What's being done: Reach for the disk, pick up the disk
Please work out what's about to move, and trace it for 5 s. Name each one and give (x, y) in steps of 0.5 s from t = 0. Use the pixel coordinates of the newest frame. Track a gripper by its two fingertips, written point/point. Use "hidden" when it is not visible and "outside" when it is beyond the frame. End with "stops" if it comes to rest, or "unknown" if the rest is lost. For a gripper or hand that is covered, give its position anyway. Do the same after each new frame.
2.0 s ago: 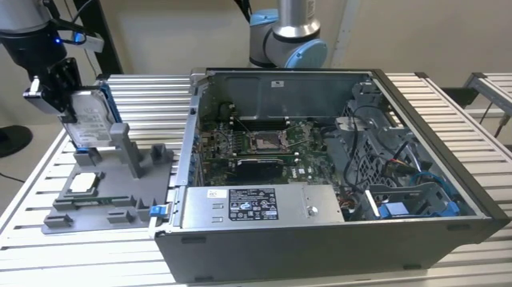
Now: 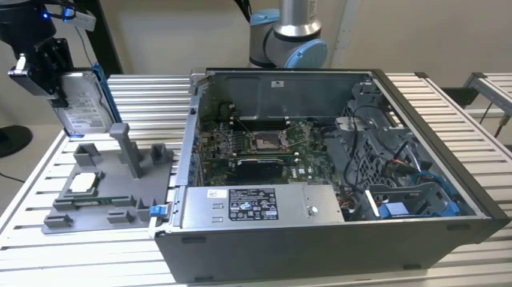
hard disk in blue caddy: (86, 103) (83, 98) (81, 94) (79, 90) (77, 85) (75, 81) (72, 77) (70, 72) (68, 68) (66, 64) (63, 60)
black two-finger gripper: (60, 107)/(63, 101) (57, 102)/(61, 97) (54, 98)/(58, 92) (52, 94)/(56, 88) (49, 89)/(53, 84) (47, 85)/(51, 80) (44, 81)/(49, 76) (42, 76)/(46, 71) (39, 72)/(43, 67) (37, 67)/(41, 62) (34, 63)/(38, 58)

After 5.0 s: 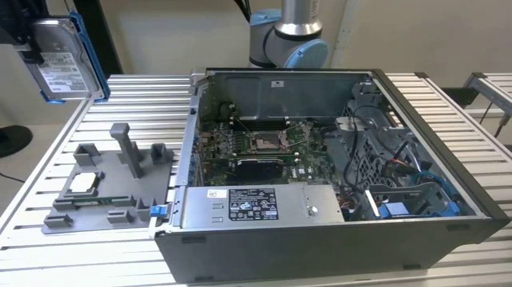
hard disk in blue caddy: (63, 60) (60, 54) (57, 48) (55, 43) (52, 38) (51, 36) (53, 35) (58, 35) (66, 35) (75, 35) (84, 34)
black two-finger gripper: (34, 63)/(38, 58) (31, 58)/(36, 53) (28, 52)/(32, 47) (24, 46)/(29, 41) (21, 41)/(26, 36) (20, 38)/(25, 34) (22, 38)/(27, 34) (27, 38)/(32, 34) (36, 38)/(41, 34) (45, 37)/(50, 33) (55, 36)/(59, 32)

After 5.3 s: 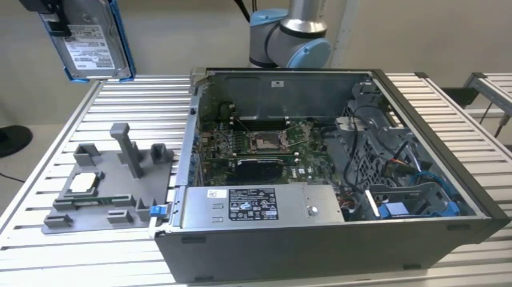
hard disk in blue caddy: (89, 34) (97, 34) (106, 34) (114, 33) (125, 33) (136, 33) (146, 33) (154, 32) (165, 31) (176, 31) (185, 31)
black two-finger gripper: (61, 36)/(65, 32) (69, 36)/(73, 32) (79, 36)/(83, 32) (88, 35)/(91, 31) (100, 34)/(103, 30) (112, 34)/(115, 30) (123, 34)/(126, 30) (131, 34)/(134, 30) (142, 33)/(145, 29) (154, 33)/(156, 29) (164, 32)/(166, 28)

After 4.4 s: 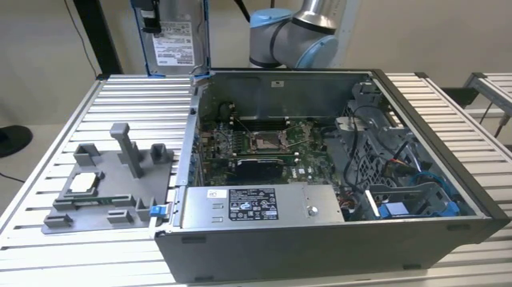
hard disk in blue caddy: (174, 31) (184, 31) (193, 31) (203, 30) (215, 30) (226, 30) (237, 30) (249, 30) (260, 30) (272, 30) (285, 30)
black two-finger gripper: (152, 33)/(154, 29) (162, 32)/(164, 28) (172, 32)/(174, 28) (182, 32)/(184, 28) (195, 32)/(196, 28) (207, 31)/(208, 27) (219, 31)/(220, 27) (231, 31)/(232, 27) (243, 30)/(243, 26) (256, 30)/(256, 26) (268, 30)/(268, 26)

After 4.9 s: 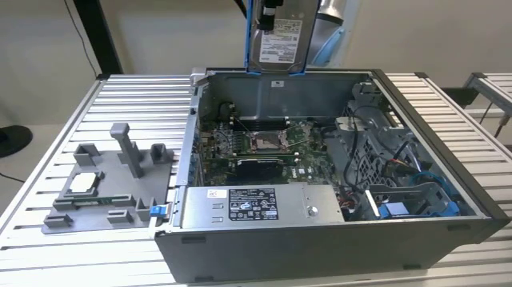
hard disk in blue caddy: (282, 30) (296, 30) (309, 30) (322, 30) (335, 30) (349, 30) (360, 31) (370, 31) (372, 32) (374, 32) (377, 32)
black two-finger gripper: (266, 30)/(266, 26) (280, 31)/(279, 27) (294, 31)/(293, 27) (308, 32)/(307, 28) (322, 32)/(320, 28) (335, 33)/(333, 29) (347, 33)/(345, 30) (357, 34)/(355, 30) (359, 35)/(357, 31) (362, 35)/(359, 31) (364, 35)/(361, 31)

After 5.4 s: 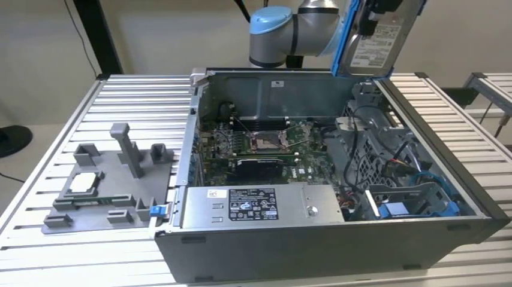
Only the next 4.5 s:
hard disk in blue caddy: (378, 33) (383, 37) (388, 41) (392, 45) (398, 49) (405, 54) (411, 59) (418, 63) (426, 70) (434, 77)
black two-finger gripper: (366, 35)/(363, 31) (370, 39)/(367, 35) (374, 43)/(371, 39) (378, 48)/(375, 43) (383, 53)/(380, 48) (389, 59)/(386, 54) (395, 66)/(391, 61) (401, 72)/(397, 67) (408, 81)/(403, 75) (415, 90)/(410, 84)

